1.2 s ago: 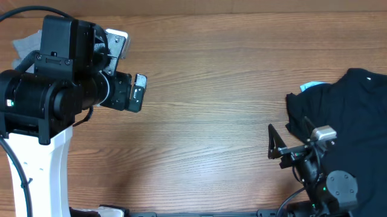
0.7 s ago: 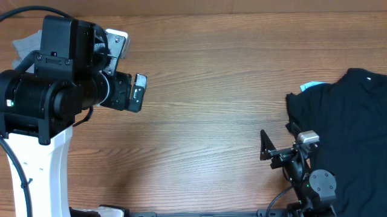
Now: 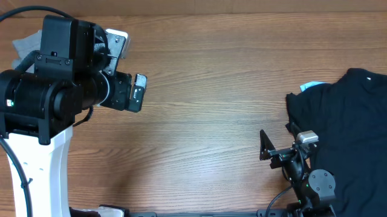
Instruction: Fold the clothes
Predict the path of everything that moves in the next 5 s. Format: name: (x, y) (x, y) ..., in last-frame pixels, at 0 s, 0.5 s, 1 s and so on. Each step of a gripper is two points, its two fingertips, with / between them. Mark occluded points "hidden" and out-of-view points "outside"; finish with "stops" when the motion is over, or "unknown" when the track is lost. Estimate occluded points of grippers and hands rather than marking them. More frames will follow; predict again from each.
robot's left gripper: (104, 78)/(144, 88) (104, 78)/(144, 88) (104, 76)/(145, 86) (104, 74)/(144, 84) (95, 51)/(137, 60) (86, 79)/(129, 88) (92, 116)/(132, 123) (110, 125)/(143, 131) stops

